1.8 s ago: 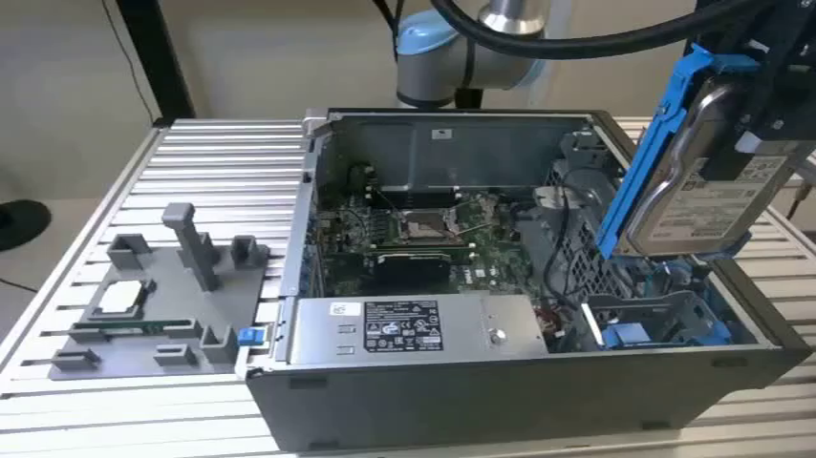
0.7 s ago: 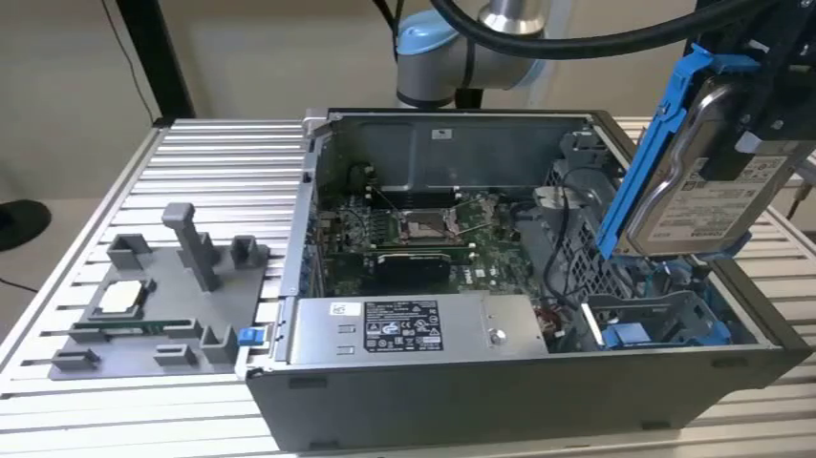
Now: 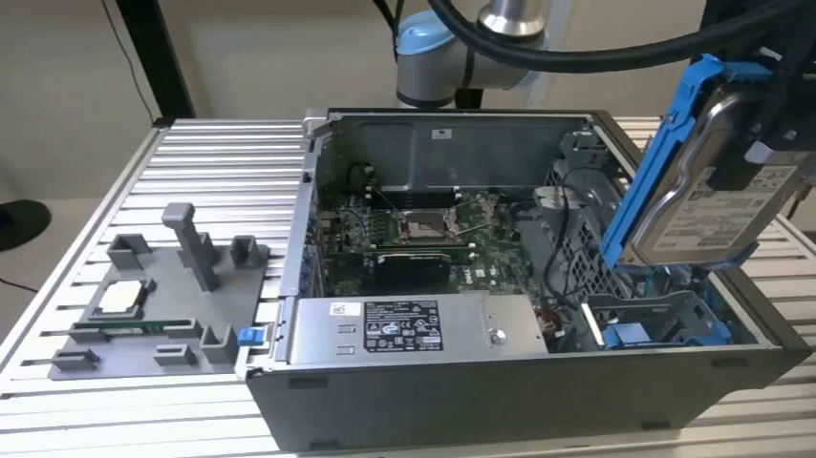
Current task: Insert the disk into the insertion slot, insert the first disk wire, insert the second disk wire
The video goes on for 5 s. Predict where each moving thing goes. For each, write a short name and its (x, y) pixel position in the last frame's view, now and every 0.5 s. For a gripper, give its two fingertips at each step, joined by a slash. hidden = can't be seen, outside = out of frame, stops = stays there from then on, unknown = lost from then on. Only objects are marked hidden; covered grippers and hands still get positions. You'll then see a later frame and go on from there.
hard disk in blue caddy: (722, 170) (732, 189) (740, 202) (741, 205) (742, 207) (742, 209) (742, 211) (741, 214) (738, 220) (733, 228) (734, 235)
gripper: (707, 169)/(707, 169) (724, 188)/(724, 188) (731, 203)/(731, 203) (731, 207)/(731, 207) (732, 208)/(732, 208) (732, 210)/(732, 210) (731, 212)/(731, 212) (731, 214)/(731, 214) (728, 219)/(728, 219) (721, 228)/(721, 228) (721, 235)/(721, 235)

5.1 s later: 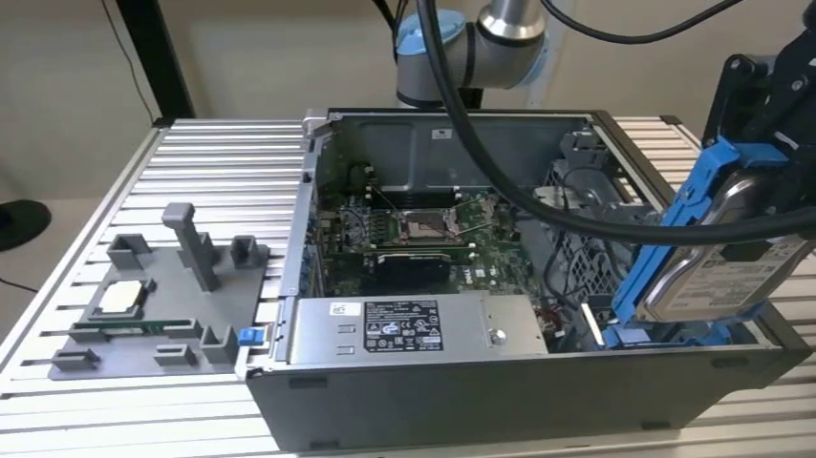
hard disk in blue caddy: (734, 237) (734, 240) (734, 241) (734, 242) (733, 243) (732, 244) (731, 245) (731, 246) (730, 248) (728, 250) (721, 252)
gripper: (722, 237)/(722, 237) (722, 240)/(722, 240) (722, 241)/(722, 241) (721, 241)/(721, 241) (720, 242)/(720, 242) (720, 244)/(720, 244) (719, 245)/(719, 245) (718, 246)/(718, 246) (718, 246)/(718, 246) (716, 249)/(716, 249) (707, 253)/(707, 253)

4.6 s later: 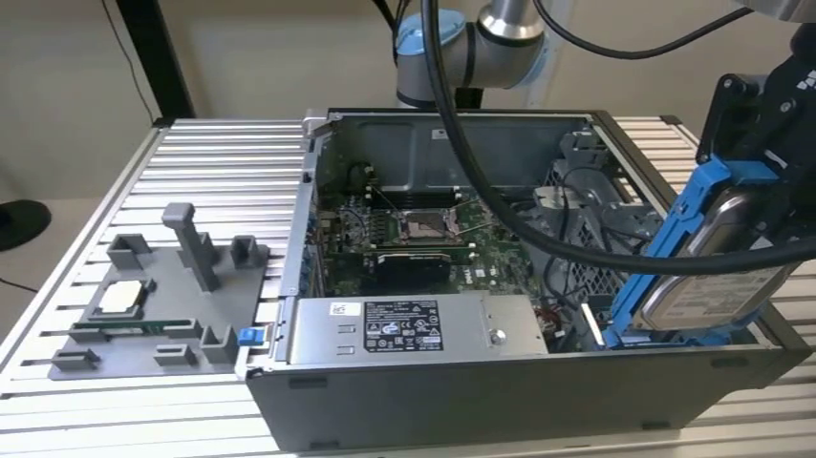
hard disk in blue caddy: (728, 251) (720, 252) (712, 253) (703, 254) (697, 254) (694, 255) (691, 259) (688, 262) (684, 264) stops
gripper: (715, 250)/(715, 250) (704, 252)/(704, 252) (695, 248)/(695, 248) (691, 246)/(691, 246) (685, 244)/(685, 244) (683, 243)/(683, 243) (681, 246)/(681, 246) (677, 250)/(677, 250) (673, 255)/(673, 255) stops

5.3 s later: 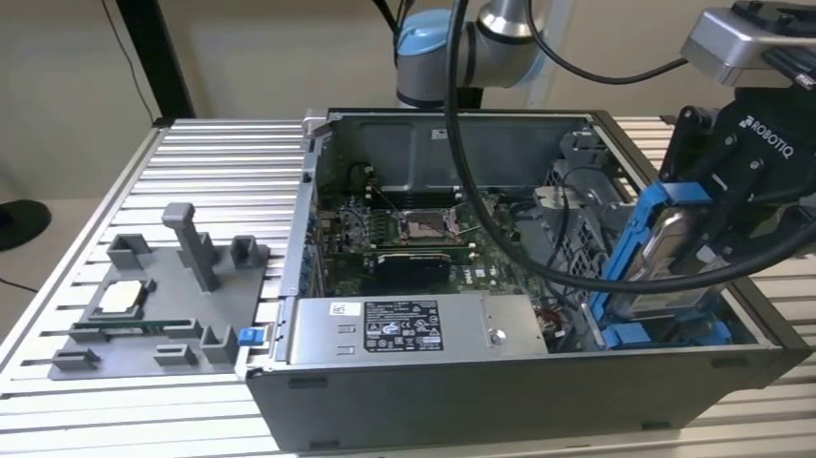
hard disk in blue caddy: (680, 263) (681, 265) (681, 269) (680, 274) (655, 307) (631, 341) (626, 347) stops
gripper: (670, 254)/(670, 254) (675, 256)/(675, 256) (675, 259)/(675, 259) (672, 263)/(672, 263) (671, 264)/(671, 264) (655, 217)/(713, 298) (660, 210)/(720, 290) (664, 209)/(726, 289) (660, 211)/(722, 291) (658, 211)/(721, 288) (649, 208)/(710, 283)

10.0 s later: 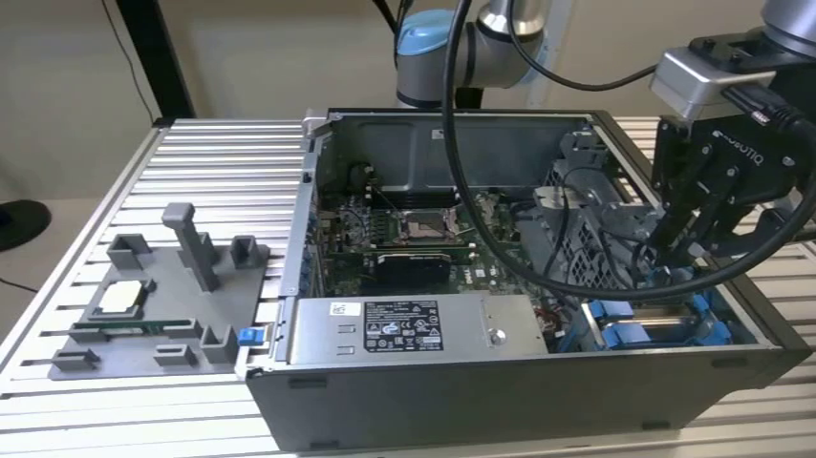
gripper: (645, 208)/(709, 282) (666, 252)/(666, 252) (666, 252)/(666, 252) (667, 252)/(667, 252) (667, 252)/(667, 252) (668, 253)/(668, 253) (676, 257)/(676, 257) (685, 260)/(685, 260) (689, 263)/(689, 263) stops

